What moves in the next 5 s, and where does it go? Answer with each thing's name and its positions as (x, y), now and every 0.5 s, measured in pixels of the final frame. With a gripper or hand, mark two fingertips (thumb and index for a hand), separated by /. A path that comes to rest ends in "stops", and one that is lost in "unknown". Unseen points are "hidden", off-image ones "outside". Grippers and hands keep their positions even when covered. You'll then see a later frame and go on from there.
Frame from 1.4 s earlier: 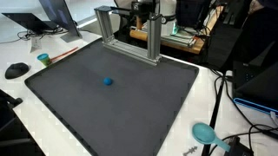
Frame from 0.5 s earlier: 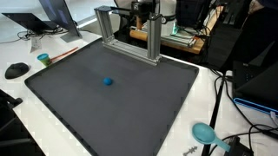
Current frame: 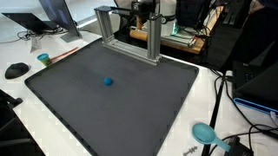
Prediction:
gripper: outside outside (132, 0)/(146, 3) (130, 3)/(144, 6) (130, 3)/(143, 6) (129, 4)/(142, 8) (129, 5)/(143, 9) (130, 6)/(144, 10) (130, 6)/(144, 9) (134, 8)/(141, 9) (134, 8)/(141, 10)

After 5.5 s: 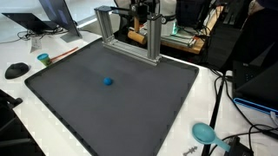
wooden roller with handle: (137, 32) (129, 37) (118, 45) (107, 53) (107, 61) (108, 68) (108, 74) (108, 75) (108, 76) (108, 77) (108, 79)
human hand: (251, 10)/(248, 15) (251, 13)/(249, 17) (249, 13)/(247, 18) (248, 14)/(246, 18) (247, 14)/(245, 18) (247, 13)/(245, 17) stops
gripper: (133, 9)/(139, 11) (126, 11)/(132, 13) (108, 14)/(115, 18) (101, 25)/(108, 29) (105, 34)/(112, 38) (106, 46)/(112, 50) (103, 52)/(109, 56) (102, 53)/(109, 56) (104, 54)/(111, 58) (104, 56)/(111, 59) (102, 57)/(109, 60)

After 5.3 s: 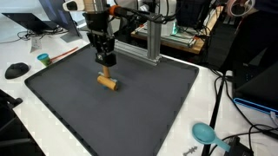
wooden roller with handle: (107, 79) (109, 79) (109, 79) (110, 78) (112, 77) (117, 72) (111, 71) (110, 66) (111, 58) stops
blue play dough: (107, 85) (107, 85) (107, 84) (107, 84) (108, 83) (111, 75) (110, 80) (109, 82) stops
gripper: (102, 57)/(108, 60) (102, 58)/(110, 60) (103, 58)/(110, 60) (103, 57)/(111, 59) (104, 56)/(112, 57) (108, 53)/(116, 54) (104, 52)/(112, 54) (102, 43)/(109, 45) (99, 31)/(103, 34) (102, 30)/(102, 35) (102, 30)/(101, 35)

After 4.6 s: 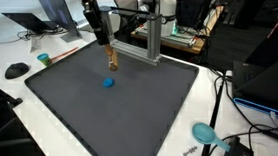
wooden roller with handle: (112, 58) (111, 58) (111, 66) (109, 74) (108, 77) (110, 79) (114, 80) (107, 72) (104, 69) (108, 75) (112, 79)
gripper: (102, 30)/(102, 36) (102, 30)/(101, 35) (103, 38)/(101, 44) (103, 52)/(99, 58) (102, 55)/(98, 61) (105, 57)/(101, 63) (107, 59)/(103, 65) (101, 51)/(97, 57) (97, 44)/(92, 50) (101, 52)/(97, 59) (106, 59)/(102, 65)

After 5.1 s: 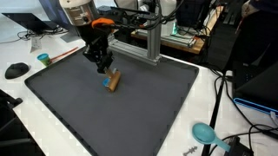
wooden roller with handle: (113, 80) (109, 78) (106, 77) (106, 77) (107, 78) (107, 78) (107, 78) (106, 78) stops
gripper: (106, 59)/(102, 65) (105, 58)/(101, 64) (100, 55)/(95, 61) (101, 56)/(97, 62) (100, 56)/(96, 62) (100, 57)/(95, 63) (100, 57)/(95, 63) (99, 57)/(94, 63) (98, 57)/(93, 64) stops

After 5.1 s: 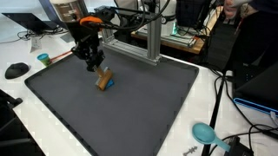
wooden roller with handle: (104, 78) (103, 79) (102, 79) (101, 79) (99, 79) (95, 79) (86, 78) (75, 75) (77, 75) (93, 80) (101, 80)
gripper: (97, 58)/(92, 64) (96, 58)/(91, 64) (95, 58)/(90, 64) (94, 58)/(89, 64) (93, 59)/(88, 65) (89, 59)/(84, 65) (85, 58)/(80, 64) (68, 49)/(66, 54) (65, 42)/(67, 46) (86, 54)/(94, 56) (89, 55)/(98, 57)

